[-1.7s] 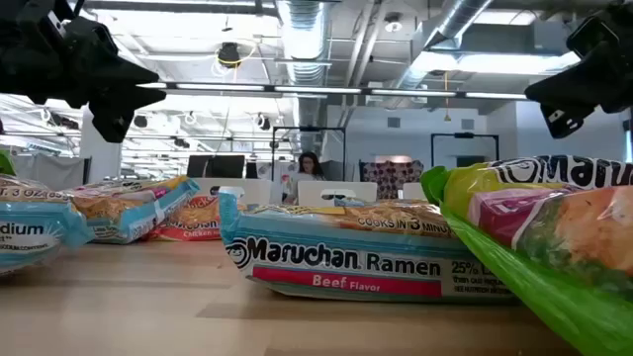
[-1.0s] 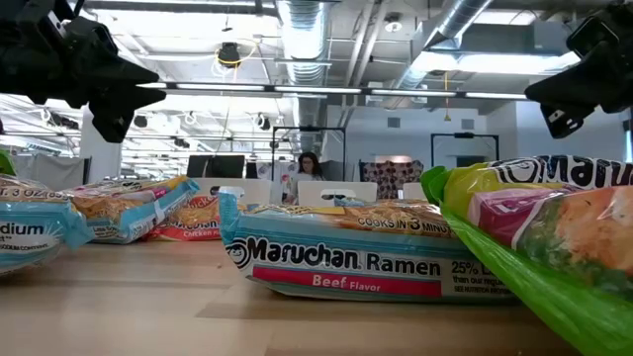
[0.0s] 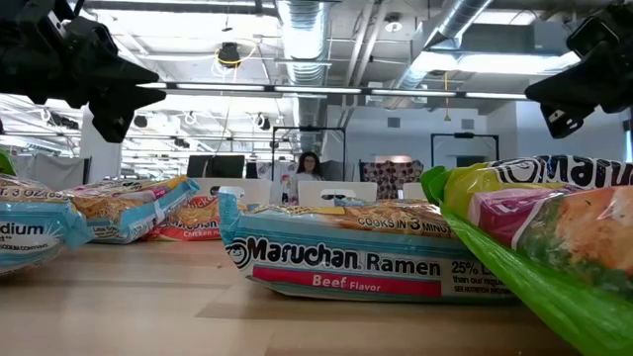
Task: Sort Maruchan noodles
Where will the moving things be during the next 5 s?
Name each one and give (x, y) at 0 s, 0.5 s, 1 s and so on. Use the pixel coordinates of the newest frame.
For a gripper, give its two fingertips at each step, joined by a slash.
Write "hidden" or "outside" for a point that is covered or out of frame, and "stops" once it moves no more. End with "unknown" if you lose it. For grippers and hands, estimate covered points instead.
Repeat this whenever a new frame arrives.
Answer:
robot's right gripper: (530, 96)/(526, 99) (530, 95)/(526, 99) (530, 95)/(526, 99) (530, 95)/(526, 99) (529, 95)/(526, 99) (529, 95)/(526, 99) (528, 88)/(525, 92) (522, 66)/(519, 70) (521, 35)/(517, 39) outside outside

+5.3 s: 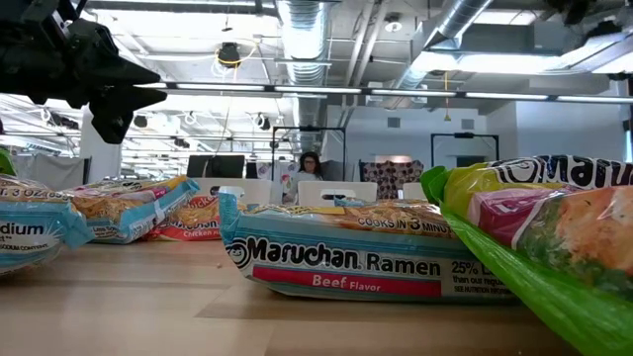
green and yellow ramen packet: (569, 239) (569, 239) (569, 239) (569, 239) (569, 239) (569, 239) (569, 239) (569, 239) (569, 239) (572, 265) (572, 282)
robot's right gripper: outside outside outside/(483, 6) outside/(465, 5) outside/(462, 38) outside/(476, 29) (581, 5)/(526, 84) (626, 101)/(554, 166) outside/(595, 225) outside outside

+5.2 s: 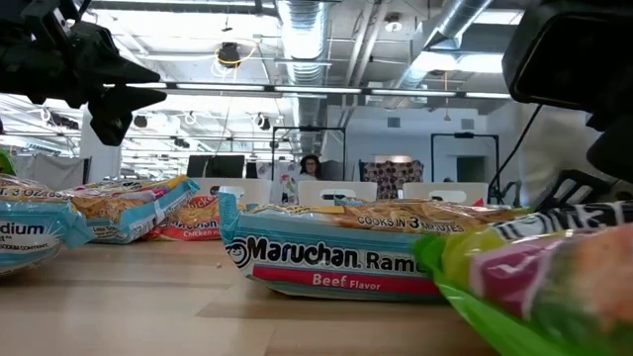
green and yellow ramen packet: (572, 282) (600, 209) (589, 115) (503, 85) (416, 79) (388, 113) (412, 130) (427, 147) (433, 176) (430, 195) (430, 199)
robot's right gripper: outside outside outside (537, 22)/(536, 23) (418, 58)/(417, 59) (401, 95)/(401, 95) (420, 111)/(420, 111) (435, 124)/(435, 124) (435, 158)/(435, 158) (432, 178)/(432, 178) (433, 178)/(434, 174)

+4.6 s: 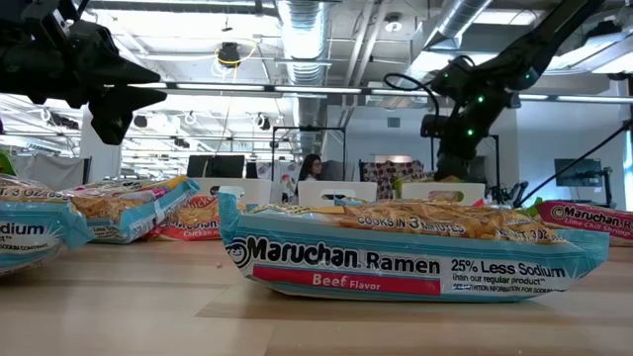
robot's left gripper: (164, 97)/(159, 83) (165, 97)/(159, 83) (165, 98)/(160, 84) (167, 101)/(163, 88) (170, 105)/(168, 91) (172, 69)/(169, 52) (154, 37)/(148, 21) outside outside (188, 33)/(190, 11) (183, 92)/(185, 71)
robot's right gripper: (434, 180)/(434, 179) (432, 177)/(433, 173) (424, 165)/(427, 158) (419, 160)/(422, 153) (407, 143)/(411, 136) (397, 133)/(401, 126) (382, 109)/(389, 105) (374, 88)/(382, 84) (359, 16)/(367, 17) outside outside

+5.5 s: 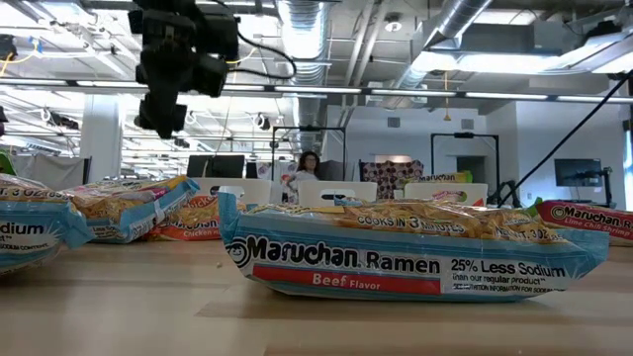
light blue ramen packet: (121, 209) (121, 209) (121, 209) (118, 210) (116, 211) (109, 211) (102, 212) (105, 189) (160, 155) (222, 124) (260, 112)
robot's left gripper: (168, 139)/(170, 119) (158, 166)/(159, 149) (149, 181)/(146, 165) (146, 190)/(143, 175) (148, 192)/(141, 178) (129, 210)/(121, 197) (123, 199)/(122, 197) (134, 173)/(134, 173) (197, 130)/(197, 130) (244, 104)/(244, 104) (270, 90)/(270, 90)

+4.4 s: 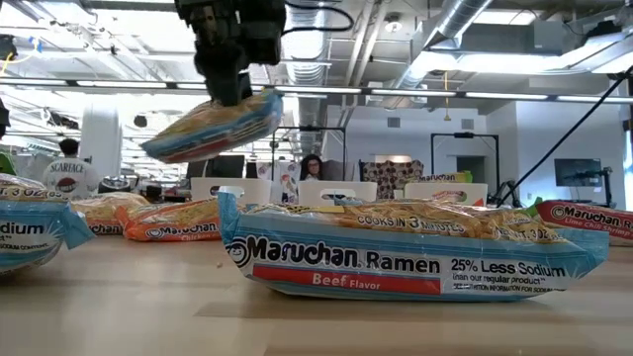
light blue ramen packet: (215, 127) (252, 114) (290, 102) (331, 81) (352, 67) (357, 64) (355, 66) (358, 77) (363, 90) (358, 111) (338, 145)
robot's left gripper: (238, 108)/(238, 108) (264, 93)/(264, 93) (289, 84)/(289, 84) (324, 61)/(324, 61) (335, 52)/(335, 52) (345, 42)/(345, 42) (345, 45)/(345, 44) (346, 47)/(348, 39) (322, 33)/(325, 24) (300, 20)/(304, 11) (272, 19)/(276, 9)
robot's right gripper: outside outside outside/(381, 13) (362, 15)/(374, 34) (359, 18)/(370, 38) (361, 22)/(368, 36) (363, 29)/(364, 31) (363, 31)/(363, 32) (369, 53)/(369, 54) (363, 67)/(364, 68) (338, 114)/(339, 114)

